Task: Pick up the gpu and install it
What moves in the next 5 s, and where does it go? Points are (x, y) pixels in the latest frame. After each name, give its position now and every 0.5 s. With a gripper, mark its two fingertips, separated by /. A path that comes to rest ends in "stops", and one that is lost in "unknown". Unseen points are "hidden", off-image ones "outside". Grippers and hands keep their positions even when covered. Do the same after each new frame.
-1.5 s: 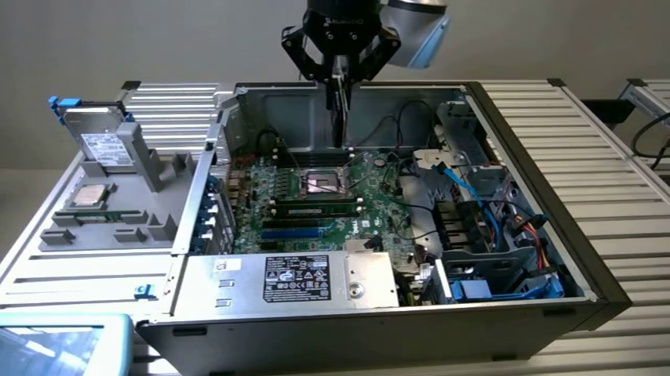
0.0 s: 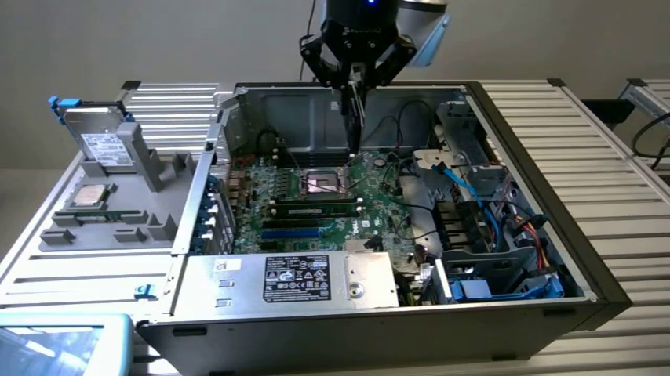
graphics card with black cooler: (353, 111) (352, 110) (351, 110) (350, 110) (349, 110) (347, 109) (345, 109) (343, 109) stops

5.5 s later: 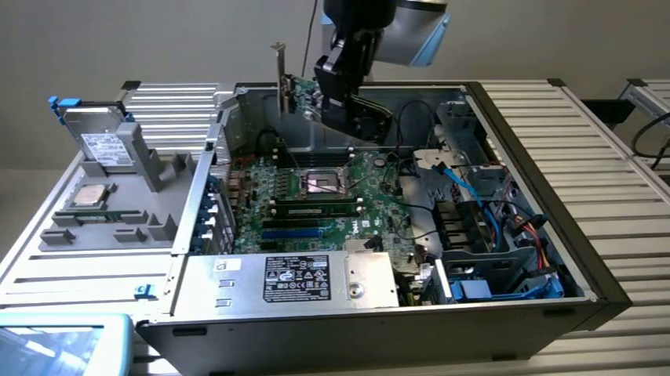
graphics card with black cooler: (337, 108) (336, 108) (336, 110) (335, 111) (335, 112) (336, 114) (337, 116) (338, 118) (339, 120) (336, 122) (334, 124)
gripper: (345, 110)/(339, 116) (344, 110)/(339, 117) (344, 111)/(340, 118) (344, 111)/(341, 119) (345, 112)/(344, 120) (347, 112)/(346, 120) (349, 114)/(349, 122) (350, 118)/(352, 125) (350, 118)/(352, 126) (348, 119)/(349, 127) (345, 121)/(346, 129)

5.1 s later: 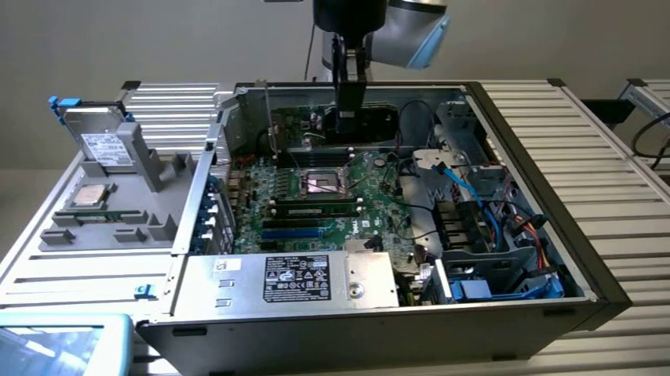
graphics card with black cooler: (333, 124) (326, 127) (320, 129) (311, 132) (304, 137) (300, 146) (299, 154) (299, 160) (298, 164) (296, 169) (293, 174)
gripper: (345, 121)/(346, 129) (337, 124)/(338, 131) (334, 126)/(335, 134) (324, 128)/(324, 135) (314, 132)/(314, 141) (313, 142)/(313, 151) (313, 152)/(313, 160) (313, 157)/(313, 166) (312, 161)/(312, 170) (311, 164)/(311, 173) (306, 169)/(306, 178)

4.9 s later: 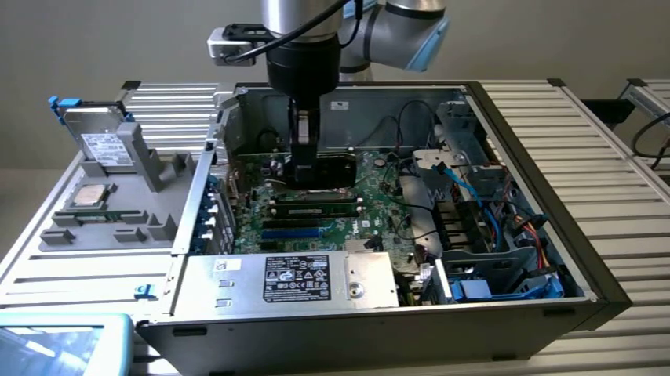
graphics card with black cooler: (293, 172) (293, 179) (293, 186) (292, 192) (292, 199) (291, 203) (289, 206) (288, 209) (285, 211) stops
gripper: (306, 168)/(306, 177) (305, 174)/(305, 183) (305, 182)/(305, 192) (306, 191)/(306, 200) (306, 196)/(306, 206) (306, 200)/(306, 210) (305, 204)/(305, 214) (301, 206)/(301, 216) (300, 208)/(300, 218) stops

